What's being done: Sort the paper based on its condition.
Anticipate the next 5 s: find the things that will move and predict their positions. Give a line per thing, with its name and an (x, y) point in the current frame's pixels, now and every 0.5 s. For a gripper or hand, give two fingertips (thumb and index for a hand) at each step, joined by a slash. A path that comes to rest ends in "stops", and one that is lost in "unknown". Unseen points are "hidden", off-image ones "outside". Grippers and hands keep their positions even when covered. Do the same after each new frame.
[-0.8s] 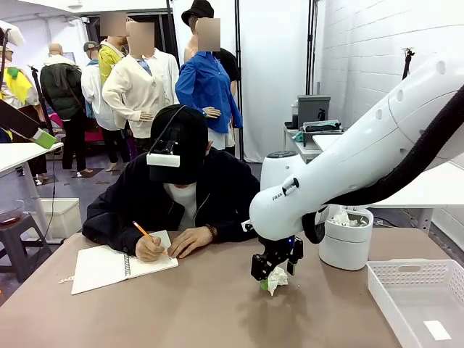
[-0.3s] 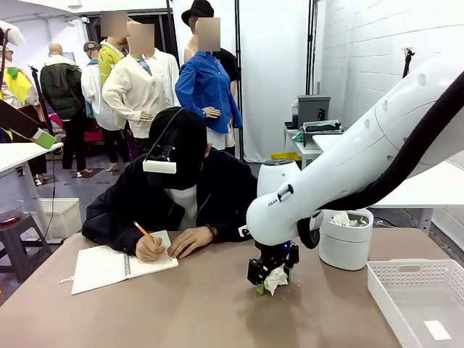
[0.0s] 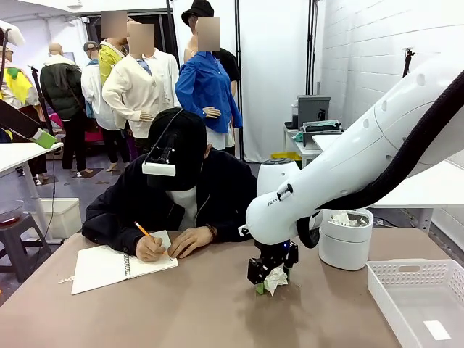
crumpled white paper: (276, 280) (274, 277) (276, 274) (286, 253) (307, 216) (330, 196) (354, 195) (364, 196) (360, 201) (357, 203) (355, 210)
orange pencil: (154, 241) (152, 241) (150, 241) (146, 241) (146, 242) (145, 243) (144, 243) (143, 243) (141, 243) (139, 243) (145, 241)
hand on the left: (161, 242)/(165, 249) (160, 243)/(164, 250) (157, 243)/(162, 251) (153, 244)/(157, 251) (153, 245)/(157, 252) (152, 245)/(157, 252) (151, 246)/(156, 253) (150, 246)/(154, 253) (148, 246)/(152, 253) (146, 246)/(150, 253) (152, 244)/(156, 251)
robot's right gripper: (285, 280)/(260, 293) (281, 282)/(264, 290) (274, 285)/(272, 286) (284, 268)/(284, 268) (300, 233)/(300, 233) (321, 203)/(321, 203) (349, 207)/(349, 207) (364, 209)/(364, 209) (352, 212)/(352, 212) (353, 213)/(351, 214) (358, 209)/(347, 216)

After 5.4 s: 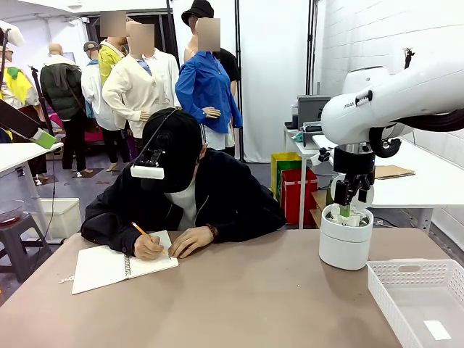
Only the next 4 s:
robot's right gripper: (362, 203)/(345, 216) (358, 200)/(340, 213) (359, 201)/(341, 214) (359, 201)/(341, 214) (355, 199)/(337, 211) (317, 170)/(297, 176) (288, 135)/(268, 140) (280, 125)/(258, 130) (276, 126)/(254, 131)

